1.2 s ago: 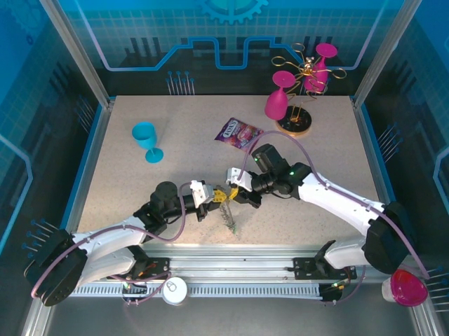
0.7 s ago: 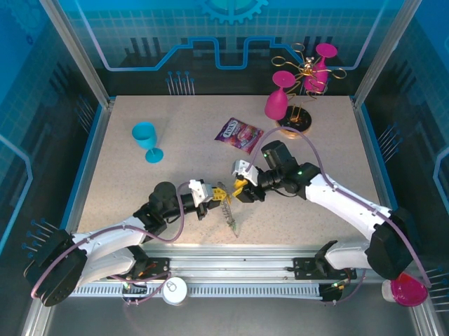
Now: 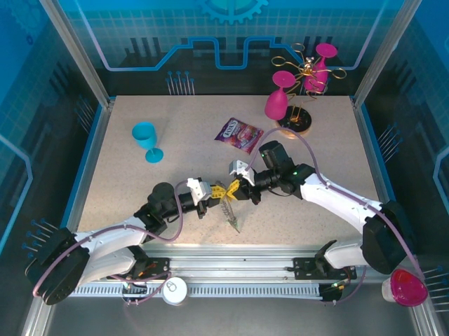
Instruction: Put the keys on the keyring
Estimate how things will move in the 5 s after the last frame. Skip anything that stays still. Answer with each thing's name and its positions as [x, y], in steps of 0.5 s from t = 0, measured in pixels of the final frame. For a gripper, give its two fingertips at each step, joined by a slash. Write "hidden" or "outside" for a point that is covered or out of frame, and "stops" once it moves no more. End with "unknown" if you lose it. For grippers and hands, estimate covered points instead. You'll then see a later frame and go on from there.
large metal keyring disc: [224, 201] [229, 203] [227, 202] [227, 202] [224, 202] [223, 201] [225, 199] [225, 198] [225, 200] [228, 198] [217, 195]
key with yellow tag: [230, 195] [230, 195] [229, 195] [229, 195] [233, 196] [233, 196] [231, 194] [229, 194] [229, 192] [232, 186] [219, 183]
key with green tag: [235, 226] [232, 230] [226, 234] [226, 233] [229, 229] [233, 226] [233, 223] [224, 223] [219, 225] [227, 223] [227, 214]
key with mint tag: [234, 225] [231, 230] [225, 233] [225, 232] [228, 230] [232, 227] [235, 224] [226, 224] [220, 227] [228, 226] [228, 217]
robot's left gripper: [226, 192]/[226, 192] [224, 190]/[226, 196] [224, 194]/[226, 198] [226, 196]/[226, 199] [225, 195]/[225, 196] [223, 191]/[223, 191] [224, 189]/[224, 189] [223, 187]/[223, 187] [224, 188]/[224, 188] [224, 191]/[224, 191] [192, 167]/[212, 186]
robot's right gripper: [228, 193]/[228, 193] [229, 196]/[229, 196] [229, 198]/[229, 198] [229, 198]/[229, 198] [233, 196]/[234, 188] [231, 196]/[233, 188] [229, 195]/[230, 190] [231, 195]/[231, 195] [231, 193]/[231, 193] [235, 188]/[235, 188] [227, 180]/[227, 180]

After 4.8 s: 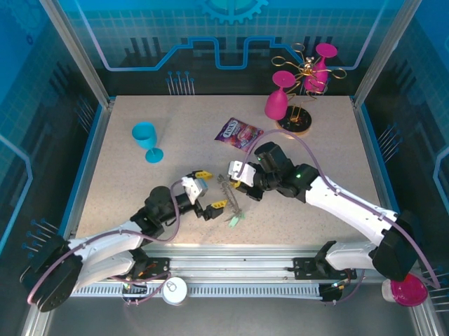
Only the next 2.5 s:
large metal keyring disc: [229, 195] [205, 196] [205, 199] [215, 195] stops
key with yellow tag: [232, 184] [208, 183] [225, 188] [243, 194] stops
key with green tag: [234, 218] [217, 213] [205, 221] [215, 218] stops
key with mint tag: [234, 221] [217, 217] [199, 227] [202, 218] stops
robot's left gripper: [213, 177]/[226, 199] [140, 163]/[166, 166] [142, 169]/[170, 169] [131, 172]/[158, 168] [146, 165]/[170, 166] [144, 156]/[168, 155]
robot's right gripper: [236, 185]/[236, 184] [204, 183]/[204, 182] [234, 186]/[234, 186] [268, 179]/[271, 171] [287, 165]/[295, 162] [290, 163]/[301, 160]

